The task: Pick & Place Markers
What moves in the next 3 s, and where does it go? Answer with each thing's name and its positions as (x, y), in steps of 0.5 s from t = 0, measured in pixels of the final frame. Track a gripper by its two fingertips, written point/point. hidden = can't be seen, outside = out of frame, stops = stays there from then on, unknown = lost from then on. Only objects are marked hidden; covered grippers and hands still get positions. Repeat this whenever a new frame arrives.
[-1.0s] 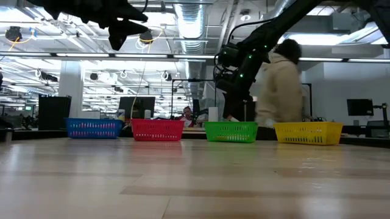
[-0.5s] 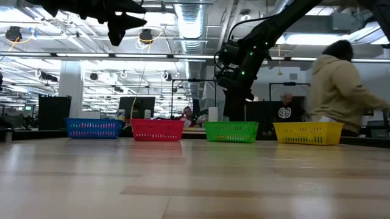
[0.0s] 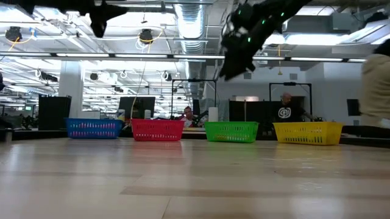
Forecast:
robot's left gripper: (129, 10)/outside (119, 39)/(119, 30) (115, 58)/(114, 49) (115, 62)/(114, 53) (115, 60)/(114, 52) (115, 60)/(114, 52) (116, 65)/(115, 56)
robot's right gripper: (220, 80)/(224, 83) (222, 23)/(225, 29) (246, 7)/(247, 15) (298, 6)/(297, 17) (300, 32)/(299, 42) (295, 67)/(297, 76) (295, 67)/(297, 76)

